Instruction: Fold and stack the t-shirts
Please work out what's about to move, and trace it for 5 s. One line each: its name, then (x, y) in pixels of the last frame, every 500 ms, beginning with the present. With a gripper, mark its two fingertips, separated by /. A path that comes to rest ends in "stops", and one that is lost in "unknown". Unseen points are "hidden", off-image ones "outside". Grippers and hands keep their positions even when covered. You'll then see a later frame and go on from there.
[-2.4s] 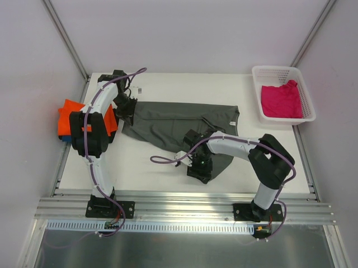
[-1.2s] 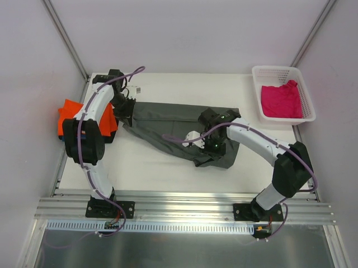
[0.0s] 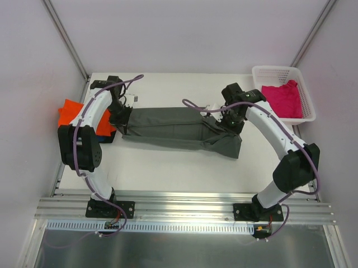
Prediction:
robot's left gripper: (125, 134)/(126, 134) (127, 128)/(128, 128) (127, 124)/(128, 124) (126, 122)/(127, 123) (121, 120)/(131, 123) (127, 127)/(133, 128) (126, 128)/(133, 130) (123, 129)/(130, 130) (126, 133)/(127, 133) (121, 132)/(122, 132) (116, 131)/(125, 132)
robot's right gripper: (232, 136)/(232, 136) (228, 120)/(228, 120) (227, 115)/(227, 115) (226, 116)/(226, 116) (226, 115)/(226, 115) stops

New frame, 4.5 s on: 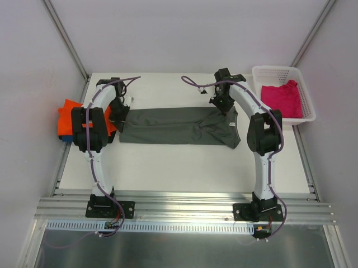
robot's left gripper: (121, 132)/(122, 132) (116, 130)/(125, 131) (145, 127)/(152, 129) (156, 137)/(160, 138) (157, 142)/(161, 143) (157, 144)/(160, 145) stops
robot's right gripper: (225, 115)/(225, 115) (224, 114)/(224, 114) (224, 114)/(224, 114) (223, 114)/(223, 114) (224, 107)/(224, 107) (222, 109)/(226, 103) (234, 125)/(240, 122) (228, 138)/(232, 139) (231, 137)/(234, 139) (230, 139)/(233, 140) (231, 140)/(231, 140)

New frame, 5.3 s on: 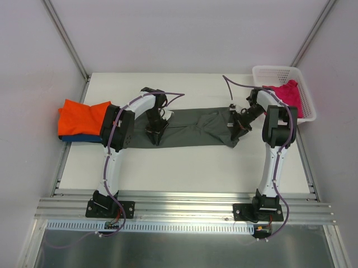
robot's left gripper: (155, 144)/(158, 145) (155, 144)/(158, 145) (153, 136)/(163, 140) (148, 109)/(163, 116) (136, 120)/(151, 123) (134, 126)/(149, 129) (133, 126)/(148, 129) (138, 127)/(154, 132) (139, 89)/(156, 95) (144, 115)/(159, 122) (147, 111)/(162, 118)
robot's right gripper: (232, 140)/(232, 140) (239, 136)/(239, 136) (238, 133)/(243, 134) (220, 114)/(226, 114) (208, 124)/(214, 124) (211, 127)/(217, 128) (211, 124)/(217, 127) (213, 111)/(220, 113) (218, 100)/(226, 100) (213, 124)/(221, 122) (216, 119)/(225, 119)

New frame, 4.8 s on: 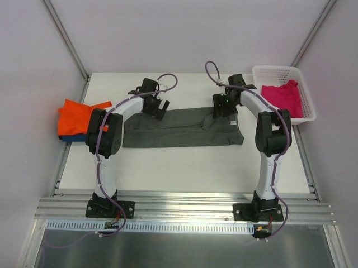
robot's left gripper: (146, 111)/(161, 119) (147, 110)/(163, 117) (148, 118)/(164, 123) (147, 124)/(163, 128) (147, 129)/(163, 133) (154, 140)/(170, 145) (159, 130)/(174, 138) (151, 115)/(168, 122) (141, 128)/(157, 134) (138, 136)/(154, 141) (139, 143)/(155, 149)
robot's right gripper: (214, 117)/(223, 116) (216, 119)/(225, 119) (216, 122)/(226, 123) (214, 117)/(224, 119) (211, 106)/(220, 108) (210, 98)/(219, 100) (210, 102)/(220, 104) (216, 110)/(227, 113) (216, 121)/(227, 124) (215, 120)/(226, 124) (212, 112)/(223, 115)

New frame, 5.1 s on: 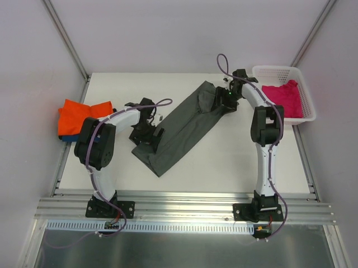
dark grey t-shirt: (183, 129) (185, 127) (185, 127) (184, 127) (184, 127) (184, 127) (187, 128) (190, 129) stops
robot's left gripper: (139, 146)/(156, 152) (141, 156)/(157, 164) (144, 146)/(159, 156) (154, 129)/(169, 138) (159, 138)/(174, 146) (163, 143)/(178, 149) (178, 152)/(193, 159) (175, 142)/(189, 153) (156, 129)/(171, 135) (152, 170)/(166, 166) (156, 170)/(169, 164)
robot's right gripper: (212, 111)/(222, 114) (206, 100)/(217, 103) (208, 103)/(219, 106) (216, 99)/(227, 103) (205, 100)/(215, 104) (201, 96)/(210, 101) (200, 92)/(208, 97) (209, 97)/(220, 102) (215, 133)/(225, 141) (209, 169)/(218, 176) (207, 169)/(214, 176)

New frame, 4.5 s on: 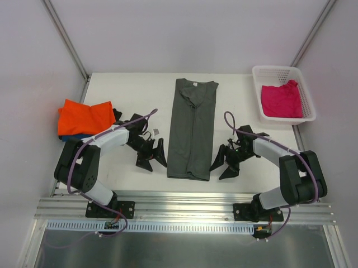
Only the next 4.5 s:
dark grey t-shirt: (192, 130) (192, 130) (192, 130) (192, 130) (192, 130) (192, 129) (192, 129) (192, 128) (194, 123) (196, 111)
robot's left gripper: (153, 170)/(167, 165) (156, 170)/(169, 164) (161, 169)/(171, 162) (163, 171)/(172, 165) (167, 173)/(176, 169) (166, 172)/(175, 169) (166, 173)/(174, 170) (170, 171)/(171, 171) (171, 160)/(172, 160) (178, 134)/(179, 134)
robot's right gripper: (209, 170)/(219, 178) (207, 168)/(214, 175) (202, 168)/(207, 173) (205, 177)/(212, 182) (208, 180)/(214, 184) (203, 176)/(208, 180) (198, 169)/(205, 174) (203, 171)/(203, 171) (210, 163)/(210, 163) (214, 133)/(214, 133)

